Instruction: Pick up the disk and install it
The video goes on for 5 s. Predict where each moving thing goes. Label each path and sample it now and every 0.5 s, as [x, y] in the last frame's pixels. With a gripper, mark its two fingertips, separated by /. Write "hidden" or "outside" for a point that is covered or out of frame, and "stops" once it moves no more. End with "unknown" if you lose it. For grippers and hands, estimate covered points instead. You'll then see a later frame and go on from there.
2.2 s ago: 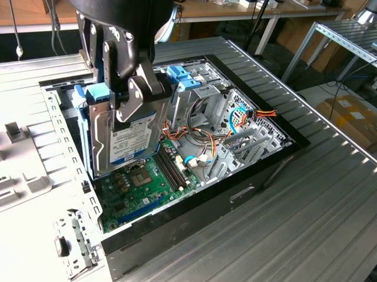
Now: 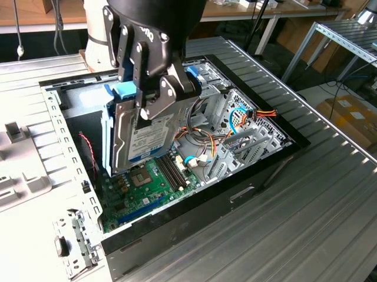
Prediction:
hard disk in blue caddy: [148, 125] [152, 128] [156, 130] [160, 133] [166, 135] [173, 136] [180, 135] [187, 133] [192, 132] [196, 130] [201, 129]
gripper: [142, 113]/[153, 127] [146, 114]/[157, 129] [151, 117]/[163, 132] [157, 120]/[168, 135] [162, 122]/[174, 138] [170, 124]/[182, 139] [176, 122]/[188, 137] [182, 120]/[194, 136] [189, 118]/[201, 133] [194, 116]/[206, 131] [197, 115]/[209, 130]

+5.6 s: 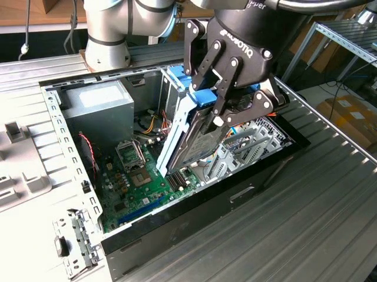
hard disk in blue caddy: [206, 127] [210, 126] [215, 125] [219, 124] [226, 122] [233, 121] [242, 120] [249, 119] [254, 118] [258, 117] [263, 116]
gripper: [201, 115]/[213, 129] [205, 114]/[217, 128] [209, 113]/[222, 127] [214, 112]/[226, 126] [219, 110]/[231, 124] [226, 109]/[238, 122] [234, 108]/[247, 122] [242, 107]/[255, 120] [249, 106]/[261, 119] [253, 104]/[265, 117] [257, 103]/[269, 116]

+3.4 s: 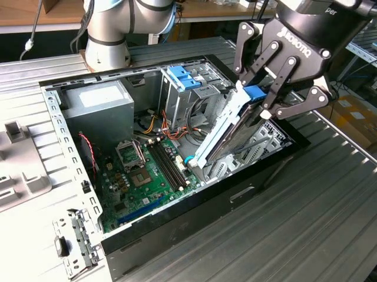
hard disk in blue caddy: [249, 119] [253, 118] [258, 117] [262, 116] [266, 115] [271, 114] [275, 113] [281, 111] [284, 109] [290, 106] [295, 104]
gripper: [241, 107]/[253, 121] [247, 106]/[259, 119] [252, 105]/[264, 118] [256, 103]/[268, 116] [262, 102]/[274, 115] [267, 101]/[279, 113] [272, 99]/[285, 112] [277, 98]/[289, 110] [281, 95]/[293, 107] [287, 92]/[299, 104] [293, 89]/[305, 101]

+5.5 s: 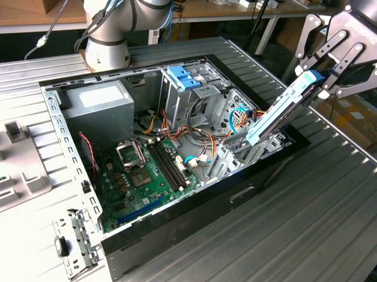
hard disk in blue caddy: [297, 102] [299, 101] [301, 100] [302, 99] [304, 99] [305, 99] [307, 98] [309, 98] [311, 97] stops
gripper: [296, 87]/[307, 98] [297, 85]/[309, 97] [300, 84]/[312, 96] [305, 84]/[316, 96] [305, 84]/[317, 96] [307, 84]/[318, 95] [309, 83]/[320, 94] [311, 83]/[322, 94] [314, 82]/[325, 93] stops

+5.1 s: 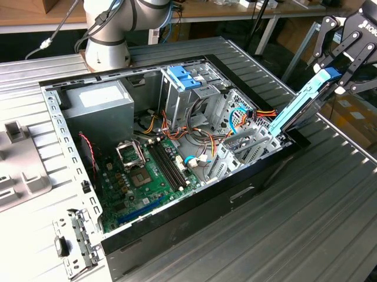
hard disk in blue caddy: [313, 96] [312, 97] [311, 97] [309, 98] [306, 99] [303, 100] [301, 101] [299, 102] [297, 103] [294, 104] [293, 105]
gripper: [315, 81]/[326, 92] [314, 81]/[325, 92] [313, 82]/[324, 93] [310, 83]/[321, 94] [307, 85]/[318, 96] [303, 86]/[315, 98] [301, 87]/[312, 99] [299, 88]/[310, 100] [297, 89]/[308, 101] [294, 91]/[306, 102] [292, 92]/[304, 104]

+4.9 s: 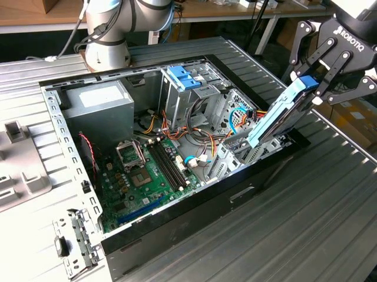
hard disk in blue caddy: [293, 105] [292, 106] [290, 107] [290, 107] [289, 107] [288, 107] [287, 107] [284, 107] [282, 106] [279, 106] [277, 106]
gripper: [293, 91]/[304, 103] [291, 92]/[303, 104] [290, 93]/[301, 105] [290, 93]/[301, 105] [289, 94]/[300, 106] [289, 94]/[300, 106] [288, 94]/[300, 106] [287, 95]/[299, 107] [283, 94]/[294, 106] [279, 93]/[290, 105] [277, 93]/[288, 105]

